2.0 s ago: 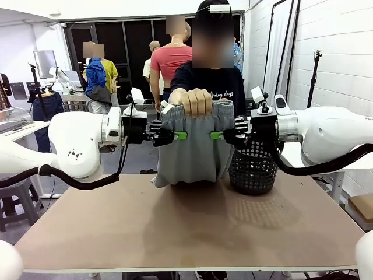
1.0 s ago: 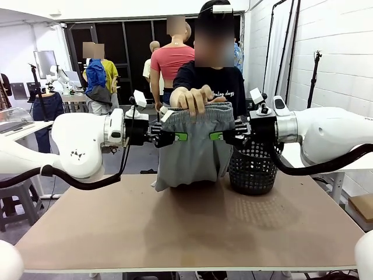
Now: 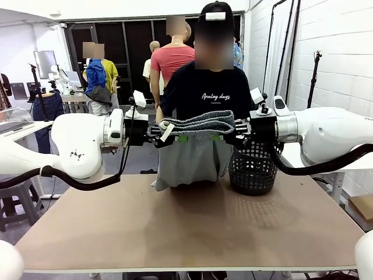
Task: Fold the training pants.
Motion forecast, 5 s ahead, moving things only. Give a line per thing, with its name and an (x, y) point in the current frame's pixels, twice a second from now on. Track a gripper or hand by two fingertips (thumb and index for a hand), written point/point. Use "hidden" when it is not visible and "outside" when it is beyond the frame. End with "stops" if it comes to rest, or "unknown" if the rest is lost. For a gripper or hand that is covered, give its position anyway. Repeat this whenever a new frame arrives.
hand on the left: outside outside outside outside outside outside outside outside outside (166, 130)/(163, 135) (169, 125)/(168, 129)

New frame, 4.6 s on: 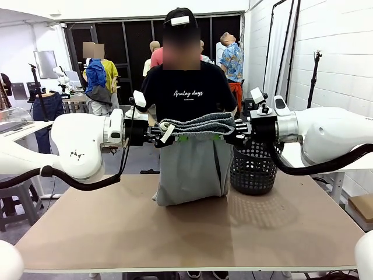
hand on the left: (166, 130)/(163, 135) (169, 124)/(169, 127) (172, 118)/(174, 120) (175, 113)/(179, 116) (176, 109)/(180, 113) (171, 105)/(175, 110) (170, 104)/(172, 110) (190, 108)/(190, 106) (202, 114)/(203, 111) (197, 119)/(203, 124) (195, 121)/(203, 132)
hand on the right: outside outside (217, 113)/(214, 118) (219, 113)/(216, 118) (222, 110)/(220, 116) (223, 105)/(225, 112) (223, 104)/(228, 110) (222, 108)/(228, 115) (221, 108)/(228, 116) (219, 106)/(226, 114) (219, 105)/(227, 113)

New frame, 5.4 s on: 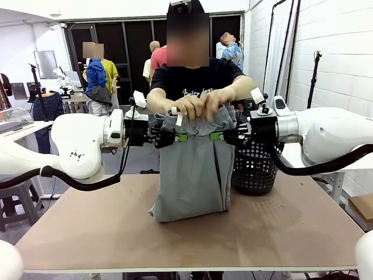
hand on the left: (199, 111)/(199, 116) (186, 104)/(175, 107) (193, 108)/(189, 112) (201, 112)/(202, 118) (205, 114)/(207, 121) (203, 113)/(205, 121) stops
hand on the right: (202, 109)/(209, 120) (209, 112)/(208, 122) (210, 112)/(209, 121) (211, 111)/(209, 120) (212, 111)/(210, 121) (225, 72)/(231, 68) (238, 116)/(245, 121) outside outside outside outside
robot's left gripper: (187, 138)/(187, 137) (187, 138)/(187, 137) (187, 138)/(187, 137) (187, 138)/(187, 137) (187, 138)/(187, 137) (187, 138)/(187, 137) (187, 138)/(187, 137) (187, 138)/(187, 137) (187, 138)/(187, 137) (186, 141)/(184, 134) (184, 145)/(180, 133)
robot's right gripper: (211, 134)/(211, 135) (211, 134)/(211, 135) (211, 134)/(211, 135) (211, 134)/(211, 135) (211, 134)/(211, 135) (211, 134)/(211, 135) (211, 134)/(211, 135) (211, 134)/(211, 135) (211, 134)/(211, 136) (214, 132)/(214, 140) (217, 129)/(217, 141)

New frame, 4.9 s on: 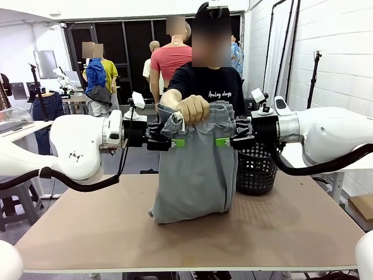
gray training pants: (195, 163) (195, 163) (195, 163) (195, 164) (195, 164) (196, 165) (196, 167) (195, 169) (192, 169) stops
hand on the left: (203, 112)/(205, 120) (204, 112)/(205, 119) (204, 112)/(205, 119) (204, 112)/(206, 119) (206, 113)/(207, 121) (207, 114)/(209, 122) (208, 117)/(209, 125) (206, 119)/(207, 127) (204, 119)/(205, 128) (202, 119)/(203, 127) (200, 118)/(202, 127)
robot's left gripper: (184, 144)/(181, 133) (180, 148)/(177, 136) (175, 144)/(171, 133) (172, 142)/(166, 132) (170, 140)/(163, 130) (172, 145)/(169, 133) (172, 154)/(172, 141) (173, 154)/(172, 141) (179, 158)/(177, 145) (183, 154)/(182, 142) (185, 146)/(182, 138)
robot's right gripper: (217, 129)/(217, 141) (219, 130)/(218, 141) (225, 131)/(223, 141) (231, 126)/(227, 136) (228, 128)/(223, 139) (223, 132)/(221, 142) (219, 138)/(219, 148) (213, 143)/(215, 152) (208, 144)/(211, 153) (205, 140)/(204, 149) (202, 143)/(201, 151)

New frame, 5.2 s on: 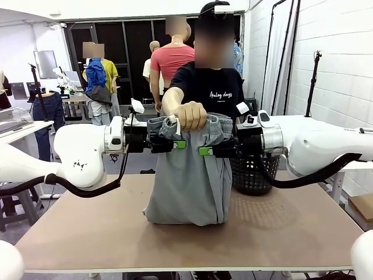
hand on the left: (200, 119)/(202, 128) (202, 121)/(203, 130) (206, 119)/(200, 130) (216, 115)/(206, 117) (225, 110)/(219, 99) outside outside outside outside outside outside
robot's left gripper: (186, 145)/(184, 140) (187, 145)/(186, 144) stops

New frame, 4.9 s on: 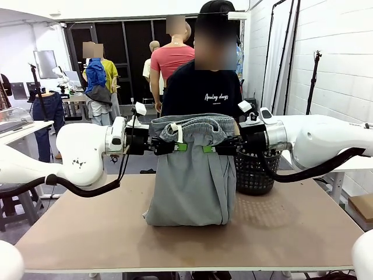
gray training pants: (192, 171) (192, 171) (193, 170) (191, 162) (188, 152) (184, 144) (178, 127) (177, 140) (177, 154) (179, 167) (180, 172)
black perforated basket: (254, 166) (253, 166) (244, 150) (262, 139) (287, 130) (298, 130) (300, 131) stops
hand on the left: outside outside outside outside (265, 157)/(261, 165) (280, 130)/(282, 134) (289, 118)/(296, 122) (245, 166)/(245, 173) (238, 178)/(236, 186) (242, 179)/(240, 187) outside
robot's left gripper: (187, 148)/(187, 147) (187, 148)/(187, 147) (187, 148)/(187, 147) (186, 136)/(186, 136) (181, 117)/(180, 116) (178, 103)/(177, 103) (173, 86)/(172, 85) (174, 103)/(174, 102) (177, 118)/(176, 118) (175, 144)/(175, 144) (176, 153)/(175, 153)
robot's right gripper: (204, 147)/(204, 148) (204, 147)/(204, 148) (204, 148)/(204, 149) (204, 135)/(204, 136) (198, 115)/(198, 116) (193, 103)/(193, 104) (187, 87)/(186, 88) (188, 107)/(187, 108) (186, 125)/(186, 125) (190, 144)/(190, 144) (193, 155)/(193, 155)

